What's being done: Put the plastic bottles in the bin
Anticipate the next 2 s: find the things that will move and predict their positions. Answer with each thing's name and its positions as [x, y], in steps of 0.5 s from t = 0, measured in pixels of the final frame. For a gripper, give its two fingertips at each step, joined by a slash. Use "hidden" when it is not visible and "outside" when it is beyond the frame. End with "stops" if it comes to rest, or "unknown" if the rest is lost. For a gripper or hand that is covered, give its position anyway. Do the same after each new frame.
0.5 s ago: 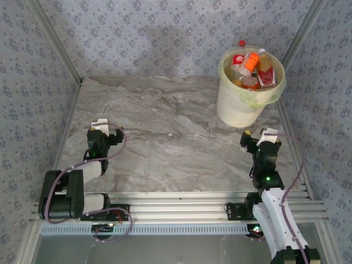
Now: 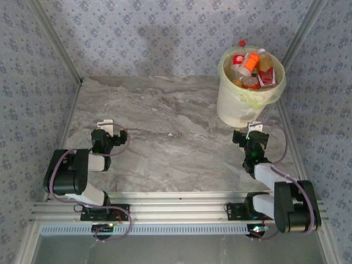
robot's right gripper: [239, 130]/[259, 133] [243, 126]/[263, 130] [238, 126]/[258, 128] [237, 124]/[256, 125] [236, 124]/[255, 125]

